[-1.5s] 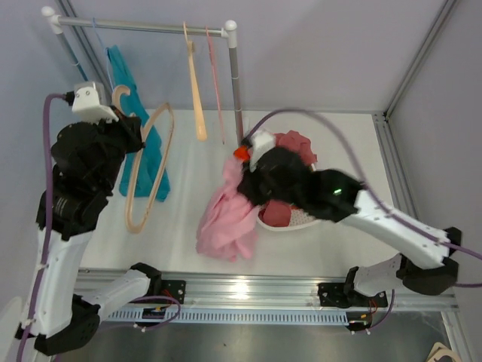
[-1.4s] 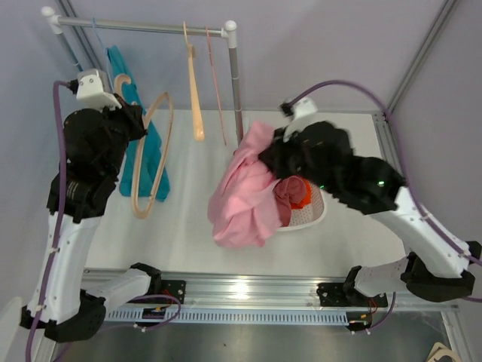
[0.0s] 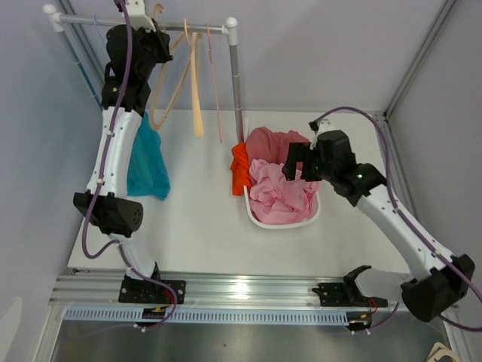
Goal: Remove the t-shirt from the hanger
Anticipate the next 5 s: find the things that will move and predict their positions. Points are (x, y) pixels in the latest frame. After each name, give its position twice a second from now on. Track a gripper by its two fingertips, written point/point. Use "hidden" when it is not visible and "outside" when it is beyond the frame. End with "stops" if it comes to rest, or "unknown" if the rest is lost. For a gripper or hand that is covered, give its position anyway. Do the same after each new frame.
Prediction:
teal t-shirt: (142, 143) (142, 143) (142, 143) (142, 143) (141, 140) (143, 128) (146, 126) (146, 147) (161, 178) (165, 187) (169, 196)
beige plastic hanger: (168, 74) (173, 77) stops
blue wire hanger: (113, 84) hidden hidden hidden hidden hidden hidden (118, 94) hidden hidden hidden
robot's left gripper: (167, 36)/(167, 36) (162, 48)/(183, 47) (95, 52)/(126, 43) (89, 56)/(115, 47) (104, 49)/(106, 48) (111, 48)/(111, 48) (107, 32)/(107, 32) (116, 66)/(116, 66) (112, 109)/(112, 109) (119, 111)/(119, 111) (128, 99)/(128, 99)
robot's right gripper: (283, 170)/(309, 168) (283, 165)/(309, 162) (273, 165)/(297, 162) (272, 163)/(296, 159) (268, 163)/(291, 159) (267, 163)/(290, 159) (264, 169)/(287, 164) (246, 191)/(267, 177) (188, 246)/(200, 218) (158, 244)/(170, 220) (177, 254)/(177, 254)

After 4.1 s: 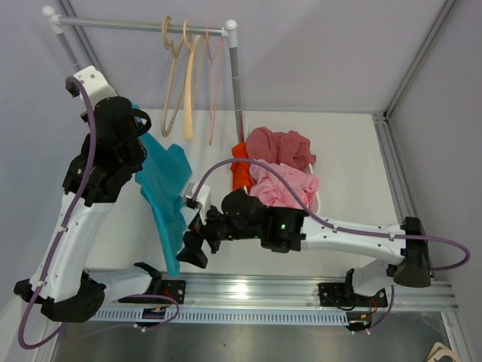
teal t-shirt: (162, 181) (166, 189) (170, 198) (170, 188) (181, 205) (180, 203) (185, 208) (226, 177) (261, 165) (271, 176) (272, 176)
blue wire hanger: hidden hidden (157, 140) (149, 149) (118, 226) (93, 236) (86, 233) (104, 207) (123, 161) (135, 113) (140, 89)
robot's left gripper: (113, 110)/(113, 110) (125, 113)/(125, 113) (132, 93)/(132, 93) (130, 95)/(130, 95) (118, 192)/(118, 192) (72, 197)/(72, 197) (65, 190)/(65, 190) (94, 167)/(94, 167) (107, 120)/(107, 120) (124, 77)/(124, 77) (128, 44)/(128, 44)
robot's right gripper: (177, 255)/(189, 226) (163, 231)/(163, 230) (185, 264)/(185, 264) (195, 254)/(195, 254) (185, 195)/(186, 195) (180, 231)/(199, 214) (185, 221)/(192, 215) (225, 208)/(226, 208) (279, 148)/(279, 148) (272, 195)/(293, 194) (281, 157)/(307, 156)

